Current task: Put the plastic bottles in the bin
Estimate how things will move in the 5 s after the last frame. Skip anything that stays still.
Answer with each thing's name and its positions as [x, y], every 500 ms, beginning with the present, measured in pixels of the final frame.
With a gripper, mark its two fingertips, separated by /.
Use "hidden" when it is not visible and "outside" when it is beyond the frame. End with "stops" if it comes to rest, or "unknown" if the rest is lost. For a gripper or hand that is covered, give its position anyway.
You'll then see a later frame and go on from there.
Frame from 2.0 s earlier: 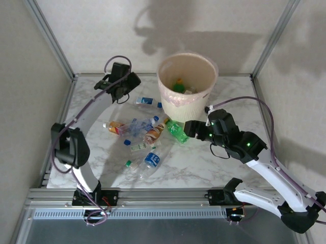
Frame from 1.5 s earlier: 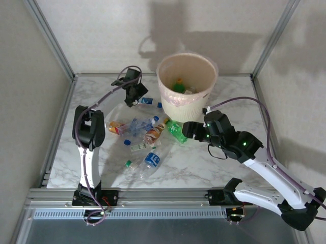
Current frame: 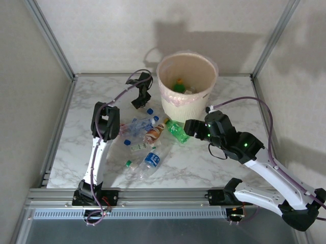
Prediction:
clear bottle with blue label and blue cap: [144, 102] [145, 85] [146, 68] [150, 56] [162, 66] [174, 76] [192, 90] [197, 93] stops
robot's left gripper: [138, 106]/[144, 101] [129, 89]/[135, 84] [120, 62]/[127, 56] [153, 52]/[160, 48] [176, 64]/[183, 61] [175, 66]/[184, 62] [173, 67]/[186, 61] [138, 63]/[157, 55] [116, 80]/[130, 73] [110, 107]/[122, 99] [108, 108]/[120, 101]
robot's right gripper: [187, 124]/[202, 127] [184, 122]/[199, 124] [176, 112]/[191, 112] [186, 105]/[202, 109] [195, 111]/[210, 115] [196, 112]/[211, 117] [195, 112]/[210, 117] [184, 112]/[199, 115] [161, 128]/[177, 125] [144, 132]/[162, 128] [139, 134]/[156, 131]

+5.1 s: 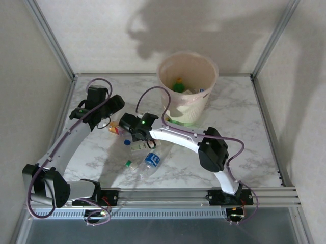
brown-label bottle: hidden hidden hidden hidden hidden hidden [148, 82] [162, 85] [176, 87] hidden [178, 88]
robot's left gripper: [109, 109]/[120, 102] [110, 110]/[120, 103] [111, 111]/[121, 105] [111, 112]/[121, 105] [111, 111]/[121, 104] [112, 111]/[122, 104] [110, 106]/[120, 99] [108, 105]/[118, 98] [109, 110]/[119, 104] [118, 112]/[131, 109] [128, 118]/[145, 120]
robot's right gripper: [140, 135]/[157, 132] [143, 134]/[159, 132] [149, 138]/[163, 136] [153, 139]/[164, 138] [155, 138]/[165, 137] [150, 138]/[161, 135] [147, 99]/[160, 97] [181, 64]/[192, 66] [176, 65]/[193, 68] [157, 93]/[175, 91] [164, 100]/[182, 100]

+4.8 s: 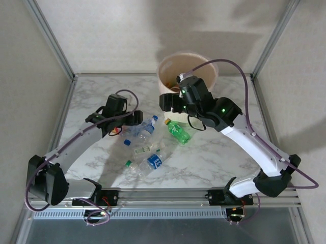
clear bottle with blue label and blue cap: [147, 130] [148, 130] [149, 130] [148, 130] [152, 131] [155, 132] stops
robot's left gripper: [126, 116]/[140, 116] [132, 120]/[149, 126] [130, 121]/[144, 127] [132, 122]/[143, 125] [127, 113]/[141, 114] [136, 124]/[148, 125] [140, 126]/[151, 127] [107, 124]/[117, 113] [110, 132]/[119, 120] [113, 133]/[121, 122] [112, 131]/[119, 124]
robot's right gripper: [163, 99]/[181, 98] [167, 100]/[184, 101] [168, 102]/[186, 102] [169, 101]/[186, 102] [169, 100]/[187, 101] [169, 101]/[186, 101] [172, 102]/[189, 103] [170, 102]/[187, 103] [168, 102]/[185, 103] [170, 103]/[188, 103] [176, 103]/[193, 105]

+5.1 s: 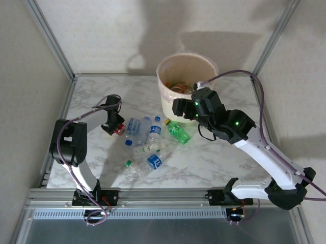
orange bottle with red label: [115, 128] [123, 86] [139, 72] [161, 78] [183, 84] [192, 86] [191, 87] [191, 88] [191, 88] [191, 88] hidden
green bottle with yellow cap: [177, 131] [177, 131] [177, 131] [177, 131] [177, 131] [176, 131] [174, 132] [172, 133] [171, 133] [168, 131] [169, 102]
robot's left gripper: [112, 131]/[118, 124] [111, 94]/[117, 85] [158, 55]/[165, 47] [174, 69]/[183, 60] [167, 63]/[178, 54] [112, 75]/[123, 64] [108, 97]/[120, 86] [108, 102]/[119, 92] [110, 104]/[120, 94] [110, 105]/[120, 95] [111, 106]/[121, 97]
robot's right gripper: [177, 103]/[194, 105] [187, 119]/[205, 120] [191, 138]/[207, 140] [188, 142]/[204, 145] [183, 137]/[201, 139] [180, 136]/[196, 135] [178, 135]/[193, 134] [170, 142]/[184, 140] [171, 142]/[182, 140] [169, 144]/[179, 141] [165, 121]/[177, 118]

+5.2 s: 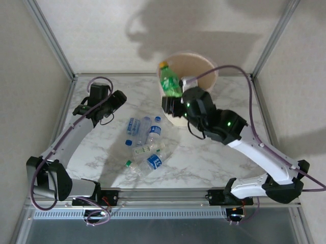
green bottle with yellow cap: [171, 83] [191, 49] [183, 70] [175, 83] stops
clear bottle with green and white top: [134, 166] [134, 166] [134, 166] [134, 166] [132, 166] [129, 164] [125, 163] [123, 129] [138, 103] [145, 98] [147, 98]
robot's left gripper: [112, 107]/[122, 98] [112, 109]/[122, 100] [109, 116]/[120, 106] [98, 130]/[111, 119] [104, 153]/[116, 143] [109, 156]/[119, 147] [109, 154]/[117, 147] [109, 121]/[117, 114] [128, 95]/[135, 88] [138, 91]/[144, 84] [143, 94]/[148, 87]
robot's right gripper: [166, 98]/[179, 97] [184, 62]/[197, 65] [177, 69]/[188, 72] [173, 70]/[188, 74] [146, 96]/[161, 93] [149, 108]/[164, 104] [150, 108]/[165, 106] [147, 109]/[162, 106] [147, 111]/[161, 108] [147, 116]/[158, 115] [149, 115]/[155, 115]

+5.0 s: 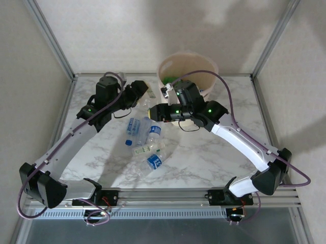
clear bottle with green and white top: [147, 98] [148, 89] [188, 53] [191, 62] [186, 78] [186, 83] stops
clear bottle with blue label and blue cap: [132, 131] [132, 131] [132, 131] [132, 131] [132, 131] [132, 131] [132, 131] [132, 131] [131, 130] [129, 125] [128, 118]
robot's left gripper: [143, 94]/[148, 87] [136, 85]/[147, 72] [120, 84]/[132, 72] [116, 99]/[131, 89] [112, 109]/[128, 100] [119, 120]/[136, 115] [121, 128]/[137, 125] [123, 126]/[137, 124] [124, 128]/[135, 126] [121, 124]/[130, 121] [125, 98]/[133, 93]
robot's right gripper: [149, 115]/[155, 115] [150, 107]/[156, 107] [183, 68]/[190, 70] [192, 73]/[200, 75] [194, 71]/[208, 74] [160, 92]/[175, 90] [154, 115]/[168, 112] [154, 117]/[168, 115] [153, 118]/[167, 117] [153, 119]/[166, 117] [150, 111]/[164, 110]

